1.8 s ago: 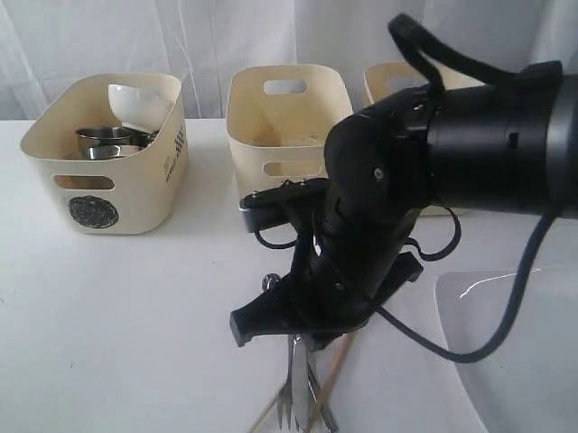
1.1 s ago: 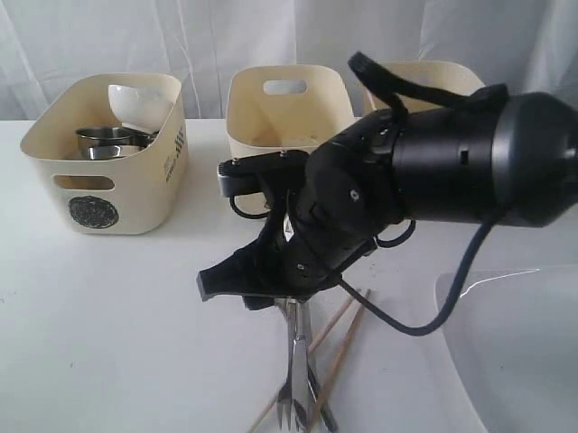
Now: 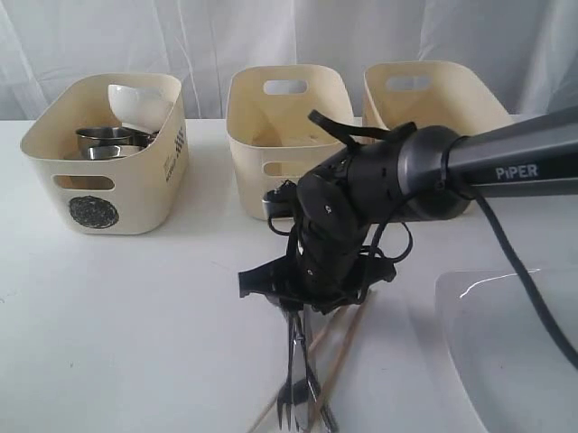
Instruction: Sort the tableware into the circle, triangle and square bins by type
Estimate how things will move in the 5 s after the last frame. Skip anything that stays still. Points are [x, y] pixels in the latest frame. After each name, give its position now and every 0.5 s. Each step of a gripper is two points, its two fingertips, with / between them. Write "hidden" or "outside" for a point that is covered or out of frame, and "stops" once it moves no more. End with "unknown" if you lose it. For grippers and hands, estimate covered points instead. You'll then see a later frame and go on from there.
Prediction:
metal knife: [303, 358] [311, 357] [315, 324] [311, 242] [307, 161] [292, 152] hidden [283, 168] stops
metal fork: [290, 365] [294, 368] [298, 370] stops
wooden chopstick: [303, 363] [314, 369] [322, 374] stops
robot's right gripper: [288, 311]/[320, 307] [296, 320]/[318, 317] [290, 307]/[301, 306] [240, 76]/[253, 77] [285, 14]/[296, 16] [289, 29]/[322, 35] [289, 183]/[289, 183] [267, 302]/[268, 302] [282, 342]/[305, 334] [272, 351]/[302, 346] [279, 365]/[306, 360]

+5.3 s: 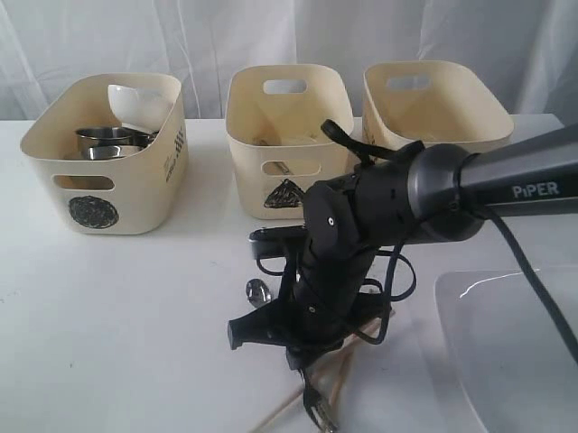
metal fork: [303, 372] [294, 354] [267, 286] [274, 137] [281, 74] [287, 142] [289, 170] stops
robot's right gripper: [290, 363]/[296, 362] [282, 343]/[289, 342] [257, 273]/[263, 272] [228, 55]/[235, 55] [263, 57]/[268, 56] [283, 70]/[308, 70] [278, 52]/[306, 54] [309, 139]/[309, 139] [376, 250]/[376, 250] [450, 292]/[450, 292] [437, 404]/[450, 399]

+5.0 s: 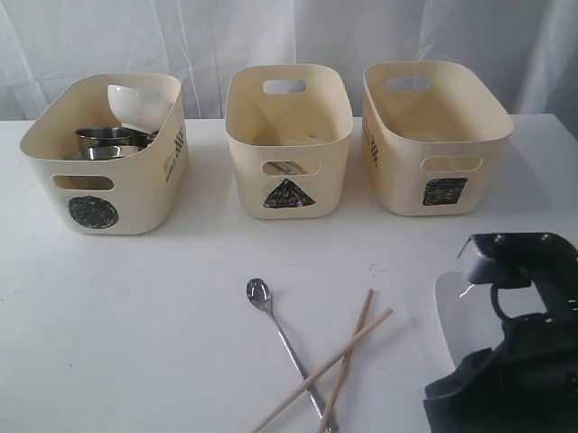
wooden chopstick: [321, 373] [321, 373] [321, 373] [321, 373] [321, 373] [321, 373] [321, 373] [321, 373] [321, 373] [314, 273] [306, 149]
robot's right gripper: [437, 404]/[450, 399] [384, 427]/[402, 423] [329, 404]/[345, 400] [335, 424]/[358, 416] [325, 377]/[355, 372] [332, 365]/[364, 353] [333, 336]/[336, 297] [322, 375]/[315, 333] [320, 395]/[312, 353] [317, 376]/[316, 368] [282, 236]/[283, 228]

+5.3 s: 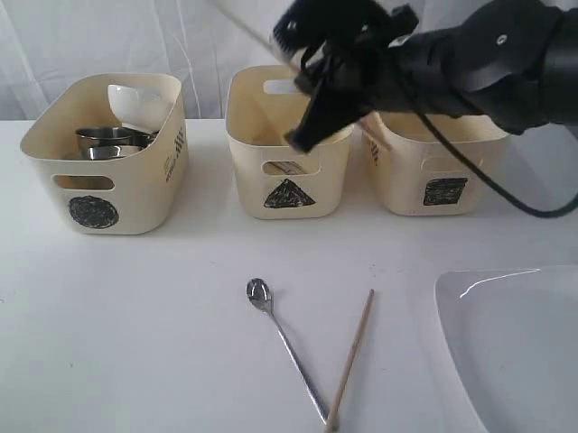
wooden chopstick: [301, 74] [311, 61] [297, 124] [284, 169] stops
wooden chopstick: [349, 363] [349, 363] [349, 363] [349, 363] [349, 363] [349, 363] [349, 363] [349, 363] [340, 363] [328, 357] [315, 329]
robot's right gripper: [307, 74]/[312, 69] [314, 11]/[321, 9] [286, 56]/[310, 51] [274, 102]/[275, 101] [383, 299]/[383, 299] [358, 356]/[359, 356] [331, 367]/[333, 367] [302, 379]/[349, 379] [308, 394]/[347, 398] [318, 388]/[324, 389] [292, 331]/[299, 332]

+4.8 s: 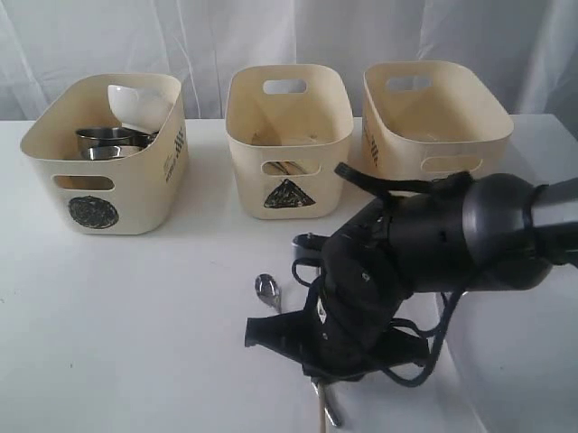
wooden chopstick: [321, 354] [308, 291] [295, 229] [282, 166] stops
robot's right gripper: [315, 379]/[322, 379] [207, 154]/[214, 156] [310, 48]/[316, 48] [277, 72]/[300, 70] [287, 323]/[306, 319] [292, 398]/[313, 388] [254, 365]/[306, 330] [295, 342]/[348, 321] [282, 346]/[331, 325] [278, 347]/[322, 328] [288, 338]/[310, 328]

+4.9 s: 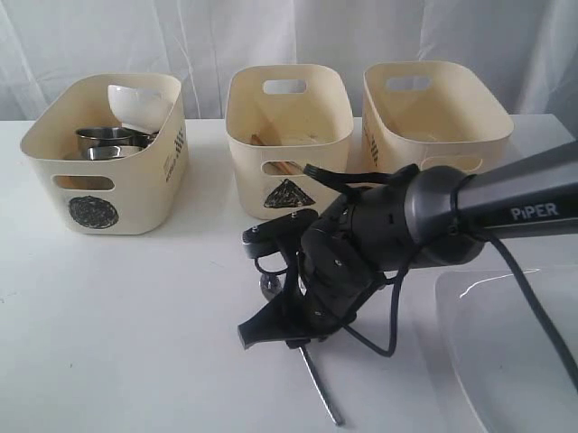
long metal spoon: [303, 348] [305, 347] [312, 350] [283, 272] [257, 102] [294, 36] [284, 107] [279, 152] [278, 159] stops
robot's right gripper: [284, 342]/[313, 329] [288, 338]/[309, 329] [297, 344]/[301, 342] [266, 256]/[271, 254] [250, 92]/[255, 91] [290, 24]/[295, 25] [279, 38]/[291, 40] [276, 62]/[299, 66] [422, 60]/[424, 60] outside [541, 250]/[541, 250]

